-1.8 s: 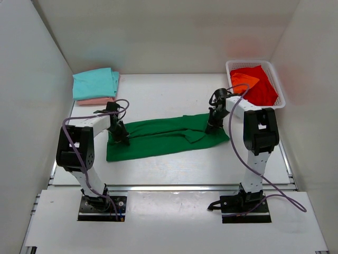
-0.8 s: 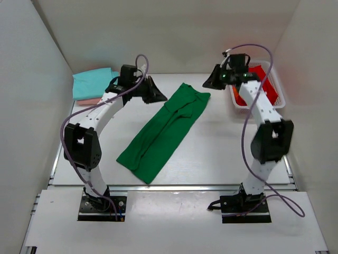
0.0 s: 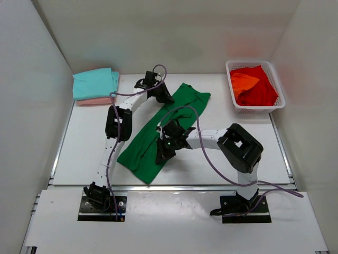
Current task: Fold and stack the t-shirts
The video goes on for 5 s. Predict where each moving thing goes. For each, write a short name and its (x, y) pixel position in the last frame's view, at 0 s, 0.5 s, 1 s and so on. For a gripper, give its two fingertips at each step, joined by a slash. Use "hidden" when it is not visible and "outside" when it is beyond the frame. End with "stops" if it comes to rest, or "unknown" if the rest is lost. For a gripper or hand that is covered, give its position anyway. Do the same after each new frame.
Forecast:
green t-shirt: (162, 134) (170, 130) (171, 128) (172, 126) (172, 126) (172, 126) (171, 133) (170, 131) (169, 125) (169, 121) (168, 120)
robot's left gripper: (174, 101)/(174, 101) (164, 99)/(164, 99) (155, 95)/(156, 95) (155, 101)/(155, 101) (146, 164)/(152, 161) (149, 169)/(157, 167) (154, 173)/(154, 173) (150, 179)/(150, 179) (148, 144)/(148, 144) (151, 131)/(151, 131) (150, 118)/(153, 114)
robot's right gripper: (156, 162)/(157, 162) (182, 157)/(183, 157) (188, 152)/(190, 152) (189, 137)/(193, 138) (198, 171)/(205, 174) (191, 171)/(200, 176) (191, 176)/(192, 176) (191, 178)/(193, 178) (189, 145)/(190, 146) (188, 133)/(189, 134) (186, 118)/(190, 121)

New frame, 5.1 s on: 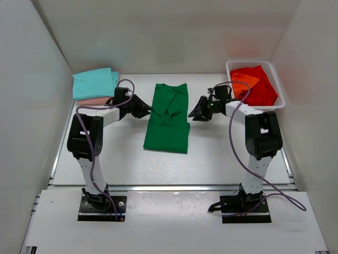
green t-shirt: (168, 120) (168, 120) (168, 120) (169, 120) (169, 133) (169, 142) (169, 134) (169, 125) (166, 122) stops
robot's left gripper: (150, 113)/(153, 109) (143, 135)/(149, 131) (138, 144)/(144, 141) (146, 144)/(148, 143) (148, 165)/(148, 165) (146, 170)/(146, 170) (147, 143)/(147, 143) (150, 114)/(150, 114) (141, 104)/(145, 100) (139, 114)/(146, 109) (141, 127)/(149, 122)
robot's right gripper: (188, 116)/(192, 119) (186, 137)/(193, 141) (185, 151)/(191, 155) (182, 150)/(184, 151) (189, 170)/(190, 170) (191, 172)/(193, 173) (194, 144)/(196, 145) (193, 118)/(195, 119) (193, 99)/(201, 102) (191, 112)/(194, 113) (177, 100)/(183, 101)

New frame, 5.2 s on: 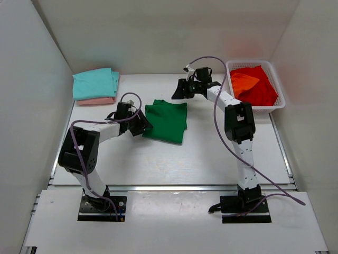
green t-shirt: (165, 121) (166, 121) (167, 121) (169, 121) (171, 128) (173, 145) (175, 146) stops
robot's left gripper: (144, 131)/(152, 126) (145, 130)/(152, 125) (145, 130)/(151, 125) (145, 130)/(151, 126) (136, 128)/(143, 123) (134, 136)/(141, 131) (138, 139)/(145, 134) (140, 137)/(147, 133) (145, 139)/(152, 135) (144, 137)/(152, 134) (152, 134)/(161, 133)
robot's right gripper: (171, 99)/(177, 98) (157, 109)/(162, 106) (163, 109)/(164, 109) (166, 104)/(167, 104) (170, 118)/(171, 118) (170, 134)/(172, 133) (176, 123)/(181, 123) (171, 124)/(180, 123) (170, 127)/(177, 126) (174, 126)/(176, 126) (173, 128)/(174, 127)

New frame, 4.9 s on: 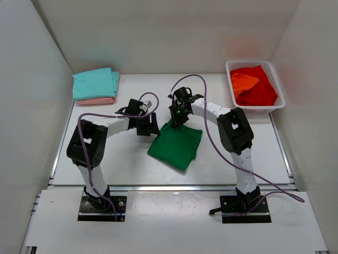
green t-shirt: (175, 144) (178, 147) (179, 147) (161, 127) (140, 102) (113, 80) (104, 80) (98, 81) stops
robot's left gripper: (150, 135)/(160, 134) (158, 138)/(168, 141) (166, 142)/(166, 142) (148, 121)/(148, 121) (128, 93)/(129, 93) (107, 70)/(107, 70) (88, 74)/(89, 74) (81, 80)/(81, 80) (71, 83)/(82, 74) (98, 94)/(112, 85) (126, 110)/(141, 106)
robot's right gripper: (173, 127)/(174, 127) (176, 128)/(177, 128) (177, 127)/(183, 126) (197, 106)/(207, 106) (212, 117)/(222, 118) (212, 113)/(222, 114) (209, 113)/(220, 115) (203, 112)/(213, 114) (204, 113)/(214, 115) (227, 117)/(248, 123) (225, 127)/(247, 130)

